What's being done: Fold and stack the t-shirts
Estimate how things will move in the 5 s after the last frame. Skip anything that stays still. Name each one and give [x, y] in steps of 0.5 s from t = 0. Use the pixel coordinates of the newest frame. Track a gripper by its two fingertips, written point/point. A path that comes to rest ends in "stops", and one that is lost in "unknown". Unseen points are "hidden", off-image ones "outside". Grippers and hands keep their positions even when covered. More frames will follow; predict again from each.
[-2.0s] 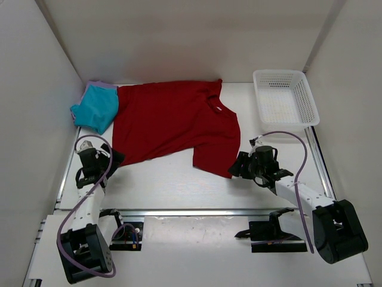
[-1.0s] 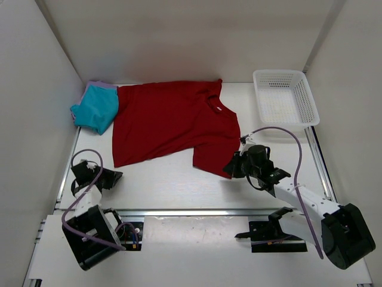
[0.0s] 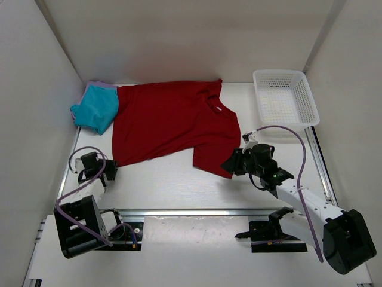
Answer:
red t-shirt: [175, 123] [176, 122] [177, 122] [180, 121] [186, 117] [196, 115] [196, 131] [204, 49] [183, 102] [192, 132] [195, 139]
robot's left gripper: [115, 170]/[116, 162] [114, 166]/[114, 165] [128, 150]/[128, 150] [137, 154]/[137, 154] [139, 93]/[139, 93] [91, 53]/[91, 53] [132, 72]/[133, 72] [92, 16]/[92, 15] [107, 91]/[107, 90] [117, 157]/[117, 157] [128, 159]/[128, 159]
robot's right gripper: [221, 165]/[224, 165] [227, 164]/[233, 165] [230, 177]/[238, 178] [229, 173]/[229, 173] [272, 94]/[272, 94] [299, 30]/[299, 30] [257, 60]/[257, 60] outside [256, 108]/[256, 108] [252, 171]/[252, 171] [245, 187]/[245, 187]

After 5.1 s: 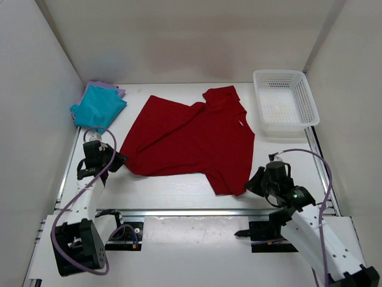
red t-shirt: [195, 139] [195, 138] [193, 128] [193, 125] [193, 125] [193, 125] [193, 125] [193, 123] [191, 118] [189, 116] [194, 126]
robot's left gripper: [127, 158]/[128, 158] [132, 143]/[132, 143] [126, 130]/[127, 130] [126, 123]/[126, 123] [121, 138]/[123, 134] [122, 153]/[124, 147] [123, 150]/[123, 147] [122, 147]/[122, 147] [112, 106]/[112, 106] [97, 69]/[97, 69] [126, 86]/[126, 86]
robot's right gripper: [246, 185]/[246, 185] [251, 155]/[251, 155] [251, 118]/[251, 118] [247, 111]/[247, 111] [251, 130]/[251, 130] [248, 148]/[253, 152] [247, 143]/[251, 147] [249, 145]/[249, 145] [261, 119]/[261, 119] [294, 53]/[294, 53] [254, 62]/[254, 62]

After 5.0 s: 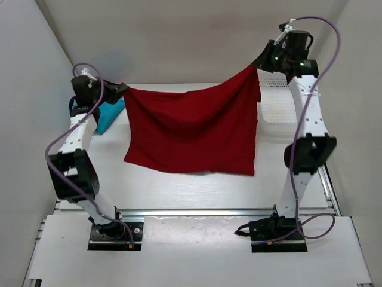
red t-shirt: [194, 127] [190, 97] [188, 105] [191, 121] [193, 131] [193, 138] [193, 138] [193, 141] [192, 147] stops
robot's left gripper: [126, 86]/[126, 86] [112, 43]/[112, 43] [126, 116]/[126, 116] [126, 139]/[126, 139] [122, 157]/[122, 157] [117, 175]/[124, 168] [140, 155]/[143, 153] [152, 168]/[154, 166] [149, 183]/[152, 181] [137, 120]/[139, 118] [125, 112]/[131, 108]
robot's right gripper: [254, 62]/[254, 62] [273, 20]/[273, 20] [249, 105]/[249, 105] [251, 151]/[251, 151] [257, 172]/[257, 172] [259, 176]/[260, 177] [252, 156]/[252, 156] [226, 168]/[226, 168] [231, 183]/[232, 183] [224, 167]/[224, 167] [213, 175]/[213, 175]

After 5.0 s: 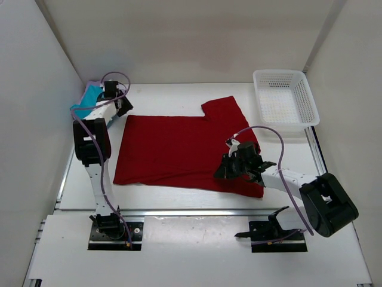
red t-shirt: [191, 149] [191, 149] [191, 149] [191, 149] [191, 149] [191, 149] [191, 149] [190, 150] [190, 155] [190, 161] [190, 163]
robot's left gripper: [125, 112]/[131, 108] [126, 115]/[131, 112] [129, 116]/[129, 116] [129, 118]/[129, 118] [131, 115]/[131, 115] [132, 114]/[132, 114] [132, 117]/[132, 117] [128, 111]/[128, 111] [123, 121]/[123, 121] [118, 132]/[118, 132] [120, 142]/[120, 142]
robot's right gripper: [214, 175]/[214, 175] [213, 172]/[213, 172] [218, 125]/[222, 126] [225, 89]/[233, 91] [230, 94]/[238, 98] [228, 95]/[231, 97] [230, 94]/[230, 94] [237, 102]/[237, 102] [245, 115]/[245, 115] [252, 135]/[252, 135] [251, 157]/[251, 157]

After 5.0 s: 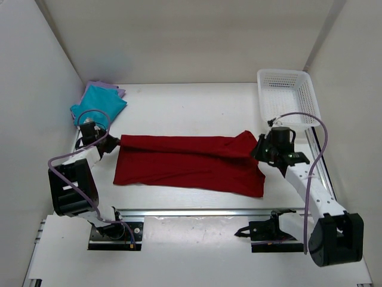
red t-shirt: [190, 163] [190, 163] [190, 163] [190, 163] [190, 163] [190, 164] [190, 164] [181, 152] [173, 140] [169, 135] [166, 133]
robot's left gripper: [120, 141]/[120, 141] [115, 149]/[116, 146] [162, 144]/[163, 143] [172, 163]/[173, 162] [173, 161]/[174, 161] [178, 158]/[179, 157] [167, 161]/[168, 161] [173, 150]/[173, 149] [163, 158]/[165, 158] [163, 168]/[165, 167] [167, 168]/[168, 167]
robot's right gripper: [252, 153]/[252, 153] [253, 168]/[255, 169] [225, 145]/[230, 145] [219, 148]/[220, 148] [212, 164]/[214, 164] [231, 158]/[231, 158] [227, 180]/[227, 180] [225, 152]/[225, 152] [192, 111]/[193, 111] [218, 119]/[219, 119] [216, 112]/[218, 113]

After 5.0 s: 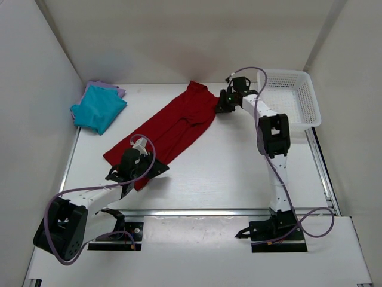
red t-shirt: [165, 133] [168, 133] [168, 133] [175, 136] [188, 140] [196, 143] [196, 143] [198, 136] [199, 127] stops
robot's left gripper: [167, 168]/[169, 167] [159, 157]/[161, 156] [157, 154]/[159, 153] [158, 155]/[160, 154] [159, 175]/[164, 174] [161, 189]/[163, 189] [163, 196]/[163, 196] [169, 150]/[170, 150] [174, 123]/[174, 123] [170, 123]/[173, 120] [179, 156]/[180, 154]
robot's right gripper: [214, 110]/[216, 111] [201, 142]/[207, 142] [167, 158]/[170, 159] [190, 160]/[190, 160] [224, 169]/[230, 171] [214, 195]/[219, 196] [216, 205]/[216, 205] [226, 163]/[226, 163] [226, 126]/[226, 126] [226, 120]/[230, 122] [215, 154]/[215, 154]

